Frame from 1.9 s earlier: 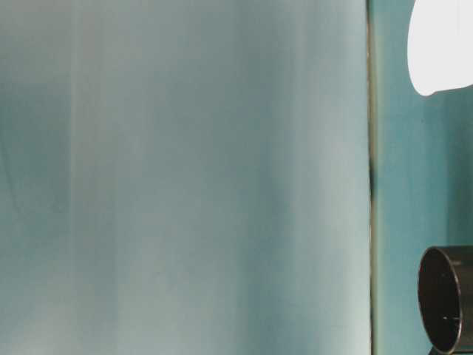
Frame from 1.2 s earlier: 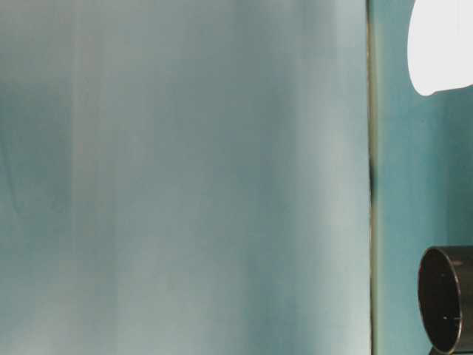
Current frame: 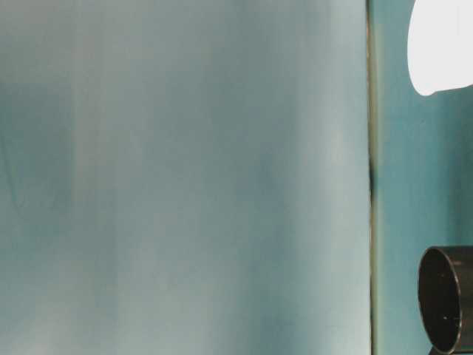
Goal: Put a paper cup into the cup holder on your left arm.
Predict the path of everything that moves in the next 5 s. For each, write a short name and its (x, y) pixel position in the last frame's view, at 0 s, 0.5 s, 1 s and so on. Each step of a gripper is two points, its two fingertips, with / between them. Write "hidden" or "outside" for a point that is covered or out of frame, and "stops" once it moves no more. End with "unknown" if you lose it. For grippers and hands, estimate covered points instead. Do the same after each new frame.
black mug-shaped cup holder: (454, 302) (454, 302) (454, 302) (454, 302) (454, 302) (453, 298) (430, 262) (427, 197) (445, 152) (447, 164) (448, 164)
left gripper: outside outside outside outside (448, 343)/(467, 354) (451, 345)/(464, 354) (421, 316)/(429, 323) (415, 253)/(422, 260) (442, 206)/(450, 215) (447, 215)/(455, 224) (448, 216)/(456, 225)

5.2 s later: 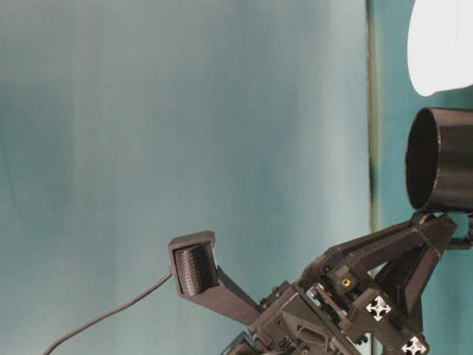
left gripper: (449, 216)/(456, 225) (462, 221)/(470, 230) (465, 215)/(472, 223) (456, 218)/(472, 227) (447, 221)/(472, 230) (429, 242)/(457, 254) (409, 265)/(439, 281) (389, 289)/(421, 309) (385, 292)/(418, 313) (384, 291)/(416, 311) (381, 289)/(413, 307)
right gripper: outside outside outside outside outside outside outside (414, 38)/(411, 32) (429, 39)/(426, 33) (443, 40)/(440, 34) (448, 39)/(445, 35)

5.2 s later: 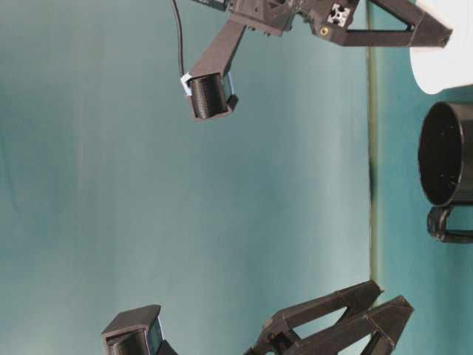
white paper cup: (450, 42) (405, 49) (351, 70) (322, 132) (351, 152) (391, 146) (410, 146) (428, 146) (437, 146) stops
left gripper: (381, 288)/(412, 305) (381, 288)/(412, 305) (381, 288)/(412, 305) (380, 287)/(411, 304) (376, 282)/(406, 298) (373, 274)/(403, 289) (373, 273)/(403, 289) (374, 273)/(404, 288) (374, 272)/(404, 286) stops
right gripper: (449, 38)/(447, 35) (381, 49)/(379, 44) (302, 71)/(301, 65) (275, 127)/(275, 121) (310, 145)/(309, 139) (361, 139)/(360, 135) (385, 139)/(384, 135) (409, 140)/(407, 135) (417, 142)/(414, 134) (417, 146)/(412, 132) (401, 153)/(396, 133)

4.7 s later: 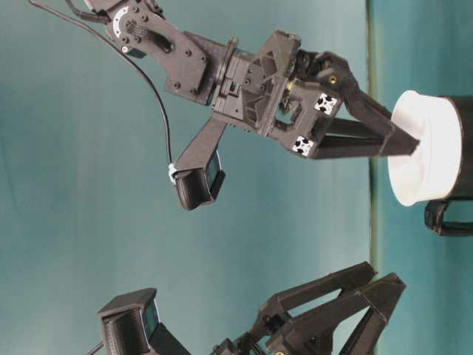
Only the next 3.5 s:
right gripper: (417, 148)/(411, 131) (393, 155)/(388, 134) (369, 163)/(365, 138) (345, 169)/(342, 142) (338, 162)/(335, 138) (328, 124)/(327, 108) (319, 107)/(321, 99) (319, 98)/(330, 90)

